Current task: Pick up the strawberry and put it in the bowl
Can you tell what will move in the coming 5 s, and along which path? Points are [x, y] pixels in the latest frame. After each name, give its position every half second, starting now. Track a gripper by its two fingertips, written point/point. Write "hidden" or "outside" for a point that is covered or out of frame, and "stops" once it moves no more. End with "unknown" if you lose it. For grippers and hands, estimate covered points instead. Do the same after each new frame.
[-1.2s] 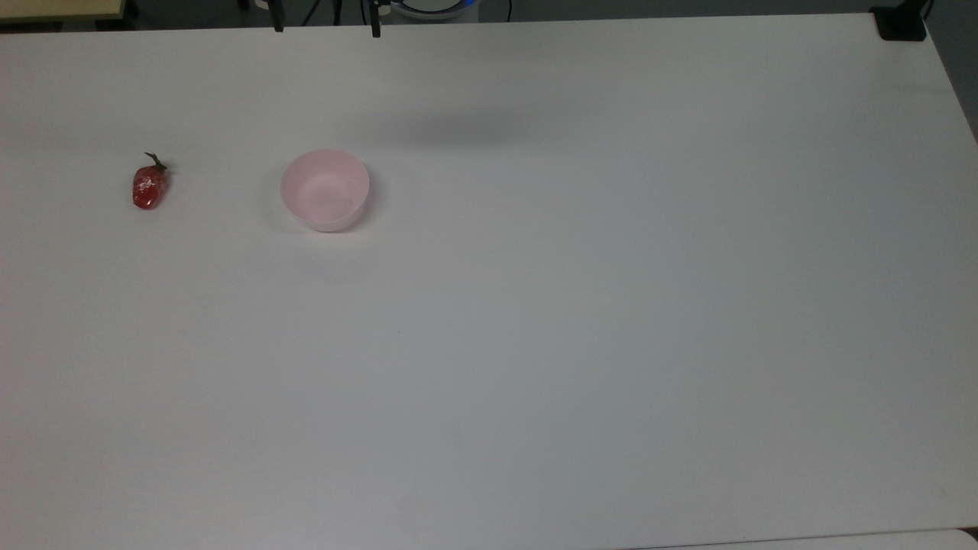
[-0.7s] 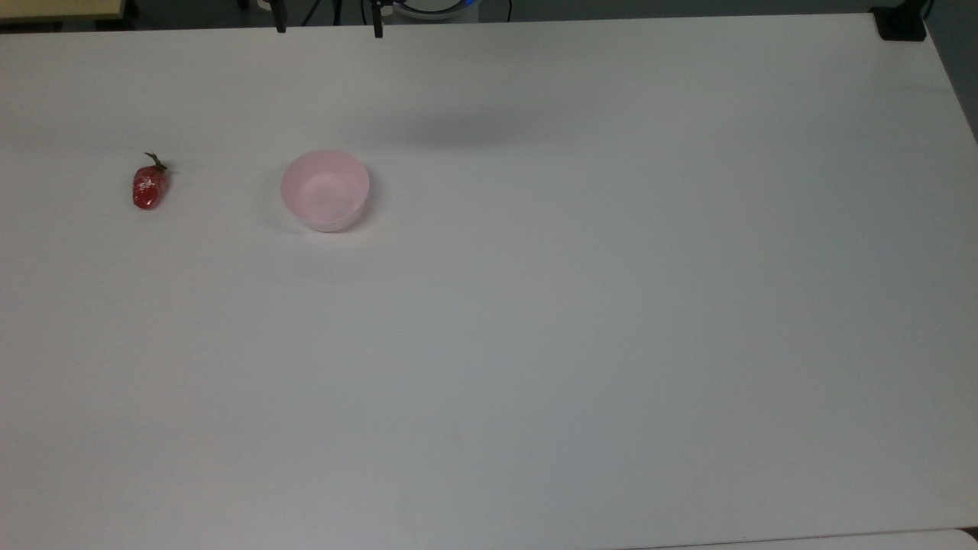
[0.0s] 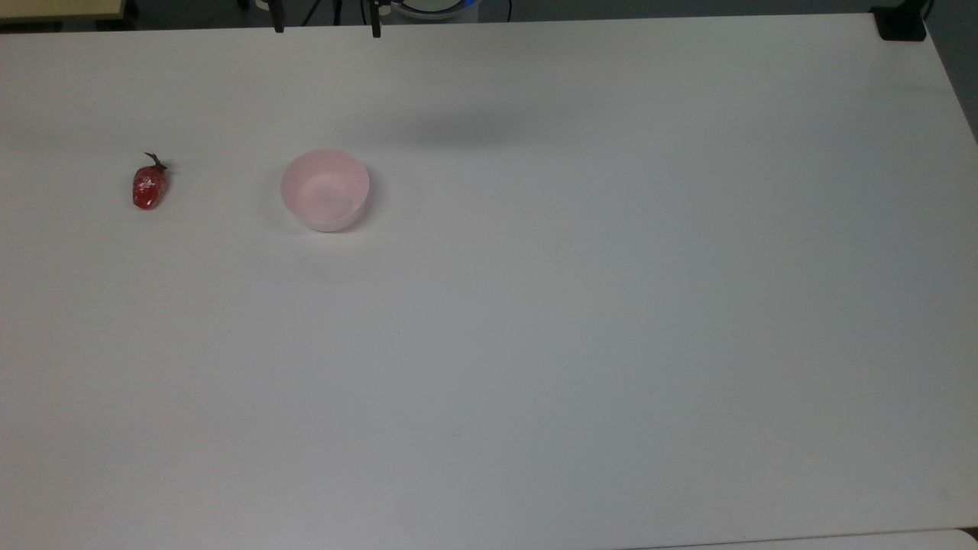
red strawberry: [148, 185] [148, 185] [148, 185] [148, 185] [149, 186] [163, 186] [244, 188] [316, 192] stops
black two-finger gripper: [280, 31]/[376, 37] [196, 32]/[292, 29] [114, 90]/[199, 95] [87, 150]/[159, 163] [111, 178]/[165, 193] [144, 189]/[181, 201] [225, 190]/[262, 200] [295, 195]/[335, 200] [293, 195]/[341, 197] [261, 145]/[338, 154] [290, 40]/[380, 52]

